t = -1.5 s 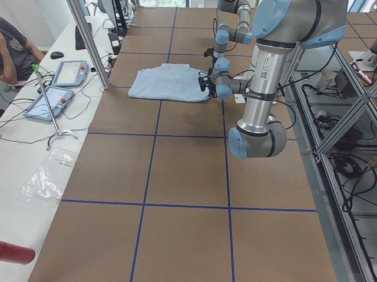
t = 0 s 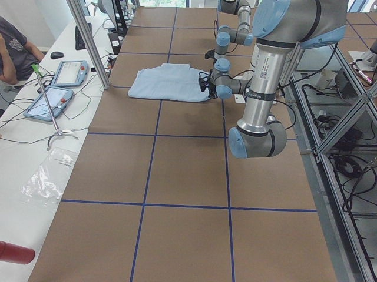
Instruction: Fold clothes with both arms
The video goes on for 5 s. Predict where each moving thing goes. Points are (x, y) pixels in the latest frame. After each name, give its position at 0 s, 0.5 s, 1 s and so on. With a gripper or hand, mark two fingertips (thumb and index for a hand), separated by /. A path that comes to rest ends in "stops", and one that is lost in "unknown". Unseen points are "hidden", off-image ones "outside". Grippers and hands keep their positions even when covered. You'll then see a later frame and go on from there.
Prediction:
light blue shirt: (170, 83) (170, 83) (170, 83) (170, 83) (170, 83) (172, 83) (175, 82) (182, 83) (189, 84) (189, 85) (185, 86)
human hand: outside outside outside outside (5, 39)/(2, 35) (17, 42)/(18, 42) (35, 47)/(41, 53) outside outside outside outside
robot's left gripper: (210, 97)/(210, 97) (210, 97)/(210, 97) (210, 97)/(210, 97) (210, 97)/(210, 97) (210, 96)/(210, 96) (210, 94)/(210, 94) (216, 84)/(216, 84) (224, 75)/(224, 75) (231, 72)/(231, 72) (222, 76)/(222, 76) (205, 74)/(205, 74)
robot's right gripper: (213, 81)/(220, 76) (213, 81)/(220, 76) (214, 81)/(219, 77) (215, 79)/(217, 78) (216, 78)/(216, 78) (216, 74)/(216, 74) (217, 69)/(217, 69) (222, 64)/(222, 64) (225, 60)/(225, 60) (215, 60)/(215, 60) (198, 58)/(198, 58)

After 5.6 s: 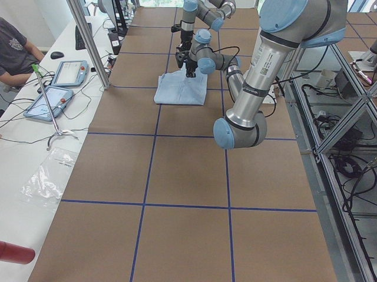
robot's left gripper: (188, 77)/(188, 77) (173, 80)/(173, 80) (165, 83)/(165, 82) (163, 88)/(163, 88) (161, 91)/(161, 90) (157, 96)/(154, 86) (149, 103)/(148, 89) (135, 118)/(140, 104) (114, 153)/(126, 140) (129, 194)/(141, 176) (140, 211)/(150, 191)
robot's right gripper: (185, 59)/(185, 59) (175, 59)/(175, 59) (169, 63)/(169, 63) (163, 70)/(163, 70) (160, 72)/(160, 72) (155, 72)/(161, 69) (152, 62)/(158, 57) (151, 39)/(153, 33) (159, 19)/(158, 13) (169, 11)/(168, 6) (176, 9)/(175, 4)

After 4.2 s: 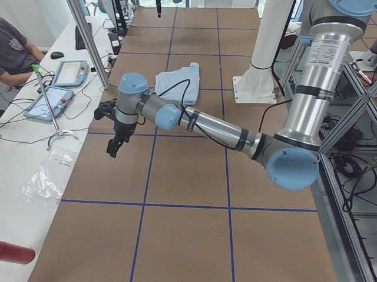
robot's left gripper: (114, 168)/(126, 153) (135, 200)/(146, 182) (140, 216)/(150, 196) (144, 204)/(152, 185) (158, 195)/(164, 175) stops
robot's right gripper: (163, 15)/(162, 9) (172, 10)/(171, 6) (176, 9)/(176, 4) (178, 8)/(178, 3) (185, 8)/(186, 3) (189, 5)/(190, 1) stops

